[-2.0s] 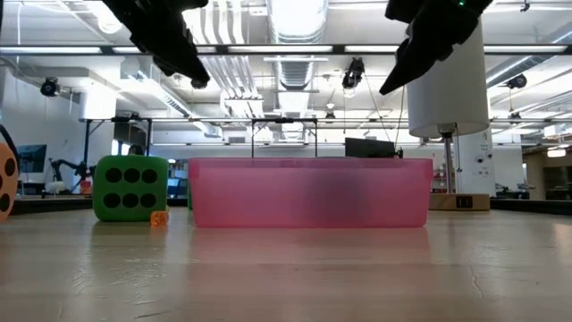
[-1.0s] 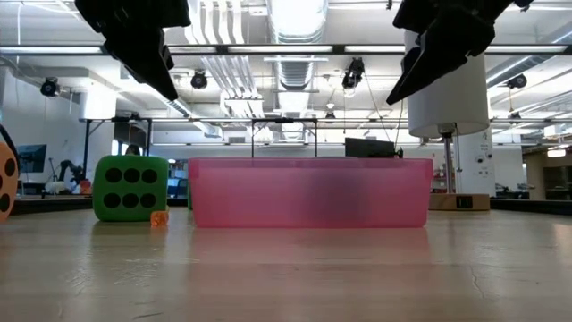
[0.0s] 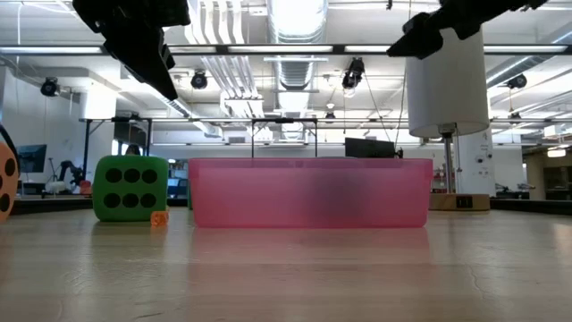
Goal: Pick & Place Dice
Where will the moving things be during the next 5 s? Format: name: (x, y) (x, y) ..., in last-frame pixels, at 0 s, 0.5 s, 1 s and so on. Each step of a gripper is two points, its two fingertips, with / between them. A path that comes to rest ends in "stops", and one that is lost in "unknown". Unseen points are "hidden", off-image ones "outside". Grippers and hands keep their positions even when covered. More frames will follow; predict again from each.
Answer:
robot's left gripper: (175, 99)/(175, 99) (179, 96)/(179, 96) (180, 95)/(180, 95) (180, 95)/(180, 95) (174, 99)/(174, 99) (160, 116)/(157, 111) (151, 133)/(145, 125) (141, 156)/(132, 153) (141, 163)/(135, 161) (147, 157)/(142, 151) (145, 160)/(136, 157)
robot's right gripper: (425, 27)/(389, 53) (429, 16)/(395, 47) (427, 21)/(394, 51) (425, 26)/(392, 56) (424, 31)/(391, 60) stops

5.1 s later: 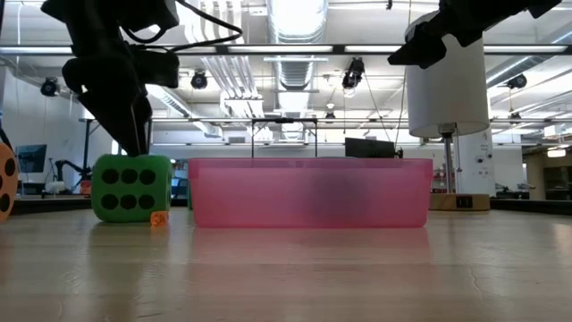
large green foam die: (131, 188) (135, 188) (135, 188) (137, 186) (137, 188) (139, 185) (144, 188) (146, 187) (146, 186) (143, 188) (141, 188)
robot's left gripper: (144, 162)/(134, 158) (146, 156)/(133, 151) (150, 157)/(132, 154) (152, 165)/(133, 164) (154, 160)/(134, 156) (152, 165)/(131, 166) (154, 166)/(137, 161) (156, 165)/(136, 160) (156, 161)/(139, 155) (158, 164)/(139, 159) (163, 150)/(146, 144)

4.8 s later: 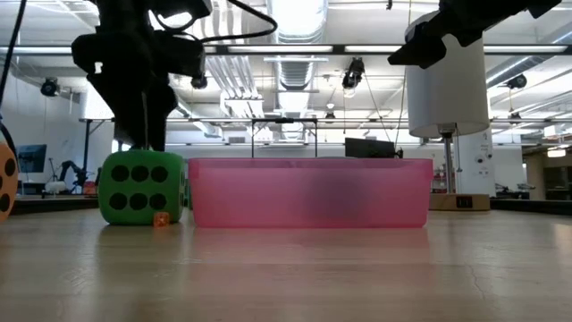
large green foam die: (141, 188) (141, 188) (141, 188) (141, 188) (141, 188) (141, 188) (141, 188) (141, 188) (141, 188) (141, 188) (150, 177)
robot's left gripper: (160, 153)/(142, 146) (156, 157)/(142, 151) (161, 148)/(148, 138) (159, 154)/(146, 146) (158, 154)/(147, 146) (157, 154)/(145, 145) (152, 164)/(137, 156) (153, 174)/(138, 168) (151, 180)/(138, 174) (153, 180)/(141, 176) (153, 176)/(143, 171)

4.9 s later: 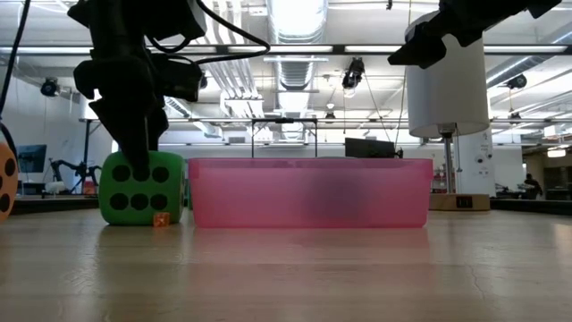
large green foam die: (141, 188) (186, 134) (225, 111) (254, 133) (267, 155) (268, 167) (272, 165) (277, 165) stops
robot's left gripper: (152, 179)/(142, 175) (184, 123)/(177, 114) (237, 103)/(233, 98) (262, 131)/(258, 122) (267, 148)/(266, 142) (268, 157)/(267, 151) (270, 157)/(270, 150) (274, 154)/(276, 149) stops
robot's right gripper: (424, 33)/(391, 61) (424, 33)/(391, 61) (424, 33)/(391, 61) (424, 33)/(391, 61) (424, 33)/(391, 61) (424, 33)/(391, 61) (424, 33)/(391, 61) (424, 33)/(391, 61) (424, 33)/(391, 61) (423, 34)/(390, 61) (407, 36)/(381, 58)

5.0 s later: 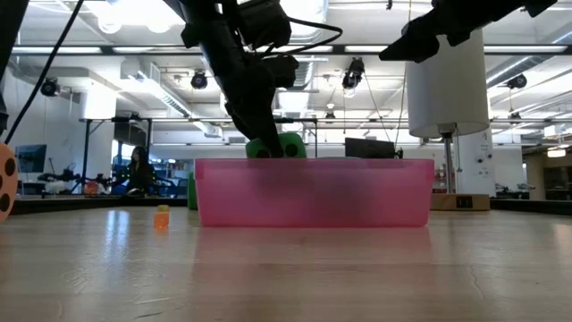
robot's right gripper: (407, 36)/(381, 58) (385, 52)/(363, 65) (382, 55)/(363, 73) (388, 57)/(365, 74) (388, 57)/(369, 70) (379, 61)/(374, 65) (331, 85)/(331, 85) (304, 109)/(304, 109) (283, 117)/(283, 117) (282, 130)/(282, 130) (285, 124)/(285, 124)

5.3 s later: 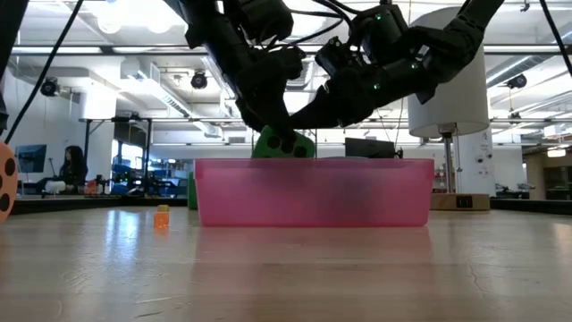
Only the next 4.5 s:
large green foam die: (282, 160) (287, 161) (302, 183) (305, 190) stops
robot's left gripper: (286, 147)/(292, 140) (290, 145)/(296, 137) (290, 145)/(296, 137) (266, 117)/(267, 104) (216, 120)/(212, 103) (170, 112)/(147, 86) (112, 90)/(61, 36) (22, 88)/outside outside outside
robot's right gripper: (282, 125)/(282, 125) (284, 129)/(284, 129) (289, 140)/(289, 140) (307, 117)/(307, 117) (340, 80)/(340, 80) (355, 66)/(355, 66) stops

